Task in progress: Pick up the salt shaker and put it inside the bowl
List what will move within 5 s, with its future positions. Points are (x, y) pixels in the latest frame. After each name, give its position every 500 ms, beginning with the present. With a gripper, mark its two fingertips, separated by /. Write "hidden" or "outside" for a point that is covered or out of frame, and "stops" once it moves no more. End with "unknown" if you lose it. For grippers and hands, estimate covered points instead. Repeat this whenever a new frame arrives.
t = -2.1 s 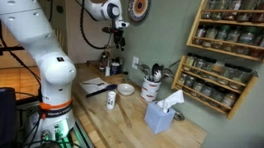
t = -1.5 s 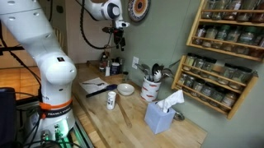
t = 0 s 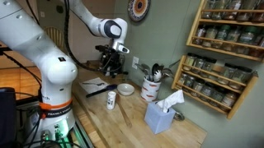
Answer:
white salt shaker: (111, 100) (111, 100) (111, 100) (111, 100) (111, 100) (111, 100) (111, 100) (112, 99) (113, 93) (118, 93) (122, 93)
gripper: (113, 78)/(105, 74) (119, 83)/(110, 77) (117, 89)/(110, 83) (116, 91)/(111, 85) (116, 92)/(111, 86) (114, 96)/(109, 90) (114, 100)/(109, 94) (113, 99)/(110, 95) (114, 93)/(111, 88) (116, 91)/(117, 86) (120, 91)/(123, 87)

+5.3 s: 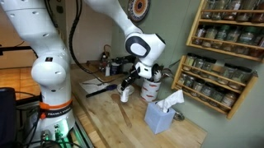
white salt shaker: (125, 93) (128, 92) (130, 91) (134, 96) (136, 97) (135, 98) (134, 100) stops
gripper: (122, 90)/(127, 87) (126, 88)/(132, 86) (126, 88)/(132, 86) (131, 92)/(137, 90) (131, 93)/(138, 93) (134, 95)/(142, 97) (132, 96)/(139, 99) (132, 95)/(138, 98) (130, 92)/(142, 96) (125, 93)/(138, 93) (121, 90)/(133, 88)

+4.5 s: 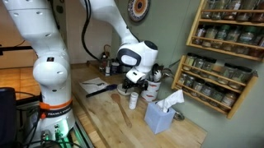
gripper: (126, 93)/(139, 94) (121, 90)/(133, 88) (120, 92)/(129, 88) (117, 93)/(122, 87) (121, 95)/(120, 87) (124, 96)/(119, 87) (125, 96)/(120, 87) (134, 95)/(124, 87) (138, 96)/(125, 91) (137, 96)/(124, 93) (139, 95)/(126, 94)

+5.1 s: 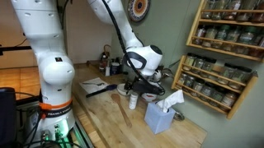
white salt shaker: (133, 101) (133, 101) (133, 101) (133, 101) (133, 101) (133, 101) (133, 101) (133, 101) (131, 100) (129, 94) (131, 89)
gripper: (140, 96)/(127, 94) (142, 100)/(130, 99) (142, 101)/(130, 100) (141, 99)/(130, 98) (142, 101)/(131, 102) (137, 100)/(127, 103) (138, 100)/(128, 103) (136, 101)/(130, 103) (132, 101)/(126, 102) (130, 94)/(123, 95) (135, 90)/(129, 90)

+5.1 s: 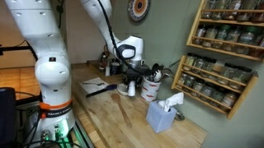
white salt shaker: (132, 88) (128, 85) (123, 83) (122, 83) (124, 78) (128, 77) (130, 76) (129, 73) (130, 72) (132, 71) (133, 71)
gripper: (135, 89)/(128, 90) (132, 87)/(125, 87) (127, 84)/(120, 85) (127, 84)/(119, 85) (128, 79)/(121, 80) (132, 77)/(126, 79) (135, 76)/(128, 78) (133, 73)/(127, 75) (135, 71)/(128, 73) (137, 70)/(131, 72) (137, 71)/(131, 73)

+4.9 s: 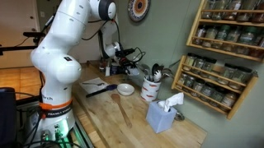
white salt shaker: (132, 72) (133, 71) (134, 71) (132, 68) (133, 64) (133, 62) (133, 62) (133, 62) (134, 64) (134, 67) (134, 71)
gripper: (137, 71)/(131, 73) (138, 69)/(132, 71) (138, 70)/(132, 72) (137, 67)/(131, 68) (137, 63)/(131, 65) (139, 60)/(133, 62) (137, 60)/(132, 61) (138, 60)/(132, 62) (139, 63)/(132, 65) (139, 67)/(132, 69) (138, 71)/(131, 72)

